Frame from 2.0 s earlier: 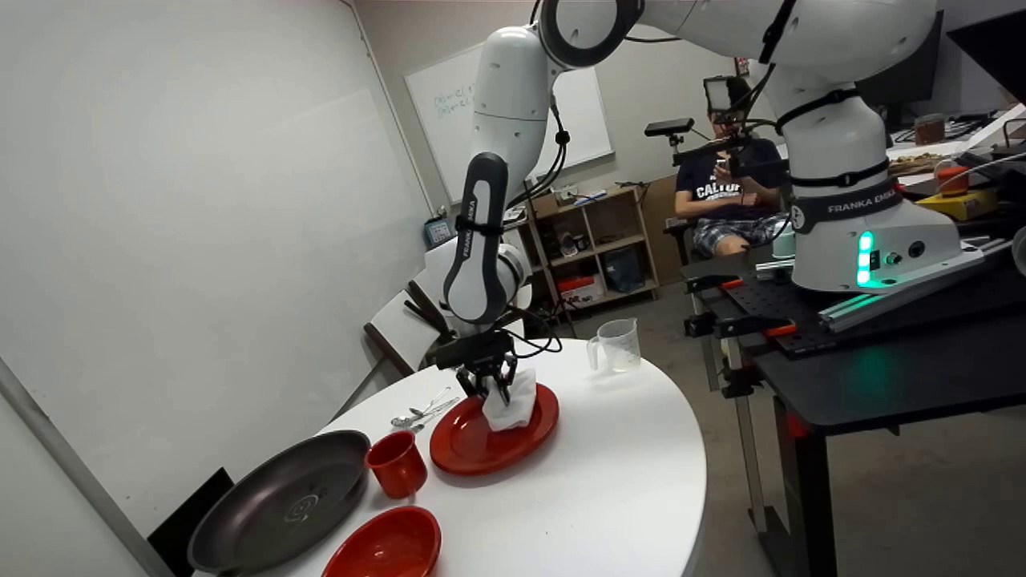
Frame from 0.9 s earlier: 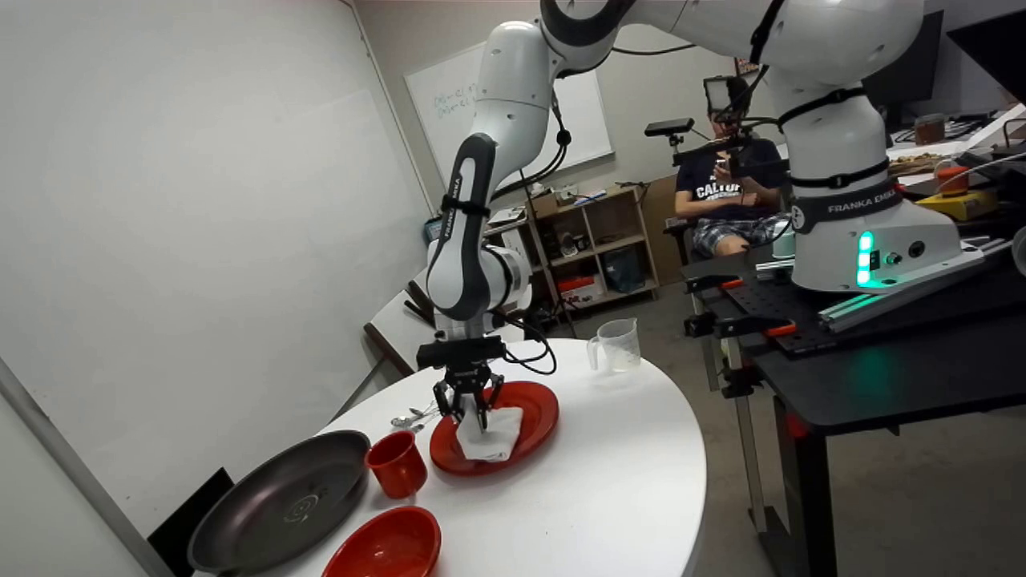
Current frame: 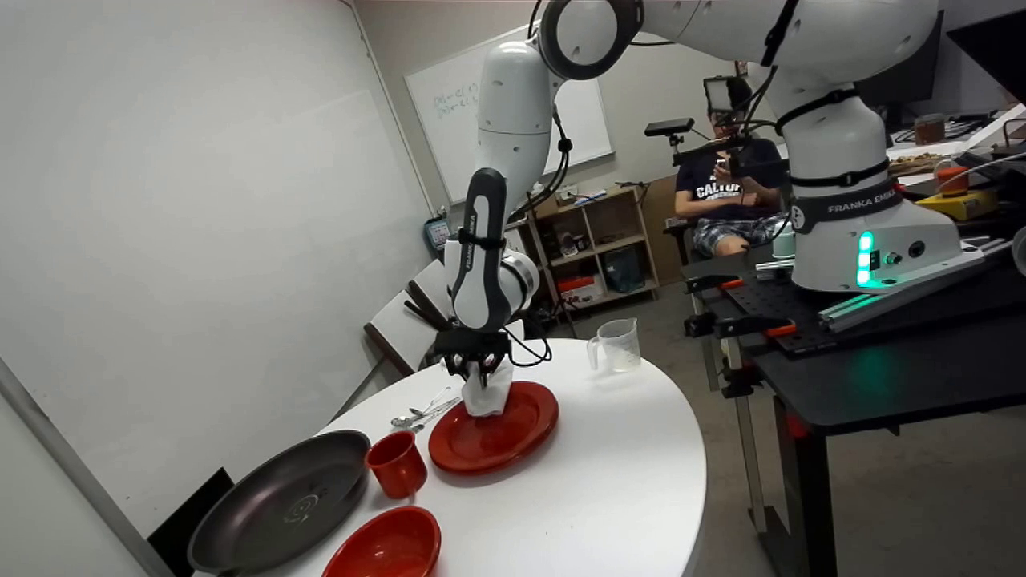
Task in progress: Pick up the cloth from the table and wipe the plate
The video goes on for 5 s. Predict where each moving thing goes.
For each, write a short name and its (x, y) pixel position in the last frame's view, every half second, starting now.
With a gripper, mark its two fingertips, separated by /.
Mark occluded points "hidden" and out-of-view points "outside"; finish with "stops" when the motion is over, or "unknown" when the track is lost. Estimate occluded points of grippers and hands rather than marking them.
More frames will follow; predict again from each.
white cloth: (487, 388) (486, 393) (486, 400) (491, 406) (505, 408) (507, 416) (492, 427) (483, 427) (485, 417) (493, 418) (509, 420)
gripper: (479, 387)/(470, 387) (478, 386)/(469, 386) (480, 402)/(470, 402) (484, 410)/(474, 410) (503, 412)/(494, 414) (508, 420)/(498, 422) (485, 436)/(474, 438) (477, 433)/(466, 435) (480, 420)/(470, 421) (489, 421)/(479, 423) (507, 425)/(497, 427)

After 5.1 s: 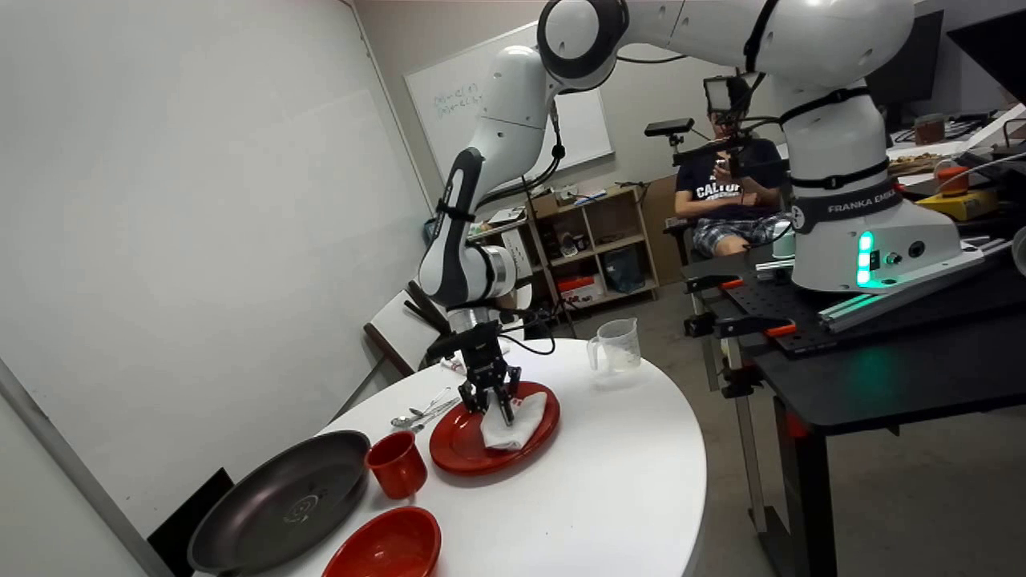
white cloth: (511, 420) (513, 424) (511, 412) (503, 408) (494, 407) (491, 414) (506, 430) (531, 449) (558, 464) (567, 480) (562, 501)
gripper: (509, 425)/(499, 428) (511, 431)/(501, 434) (506, 416)/(497, 421) (500, 405)/(491, 409) (483, 402)/(473, 406) (480, 405)/(469, 411) (496, 423)/(486, 431) (527, 449)/(521, 460) (561, 461)/(560, 472) (570, 479)/(571, 489) (559, 505)/(558, 516)

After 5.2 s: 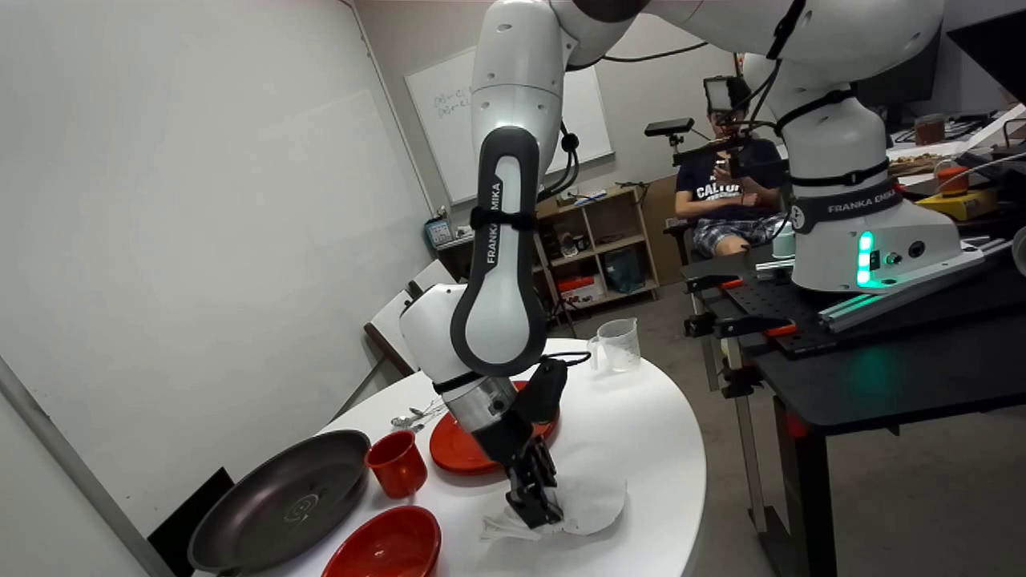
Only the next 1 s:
gripper: (562, 514)/(560, 525) (553, 510)/(548, 533) (540, 454)/(532, 497)

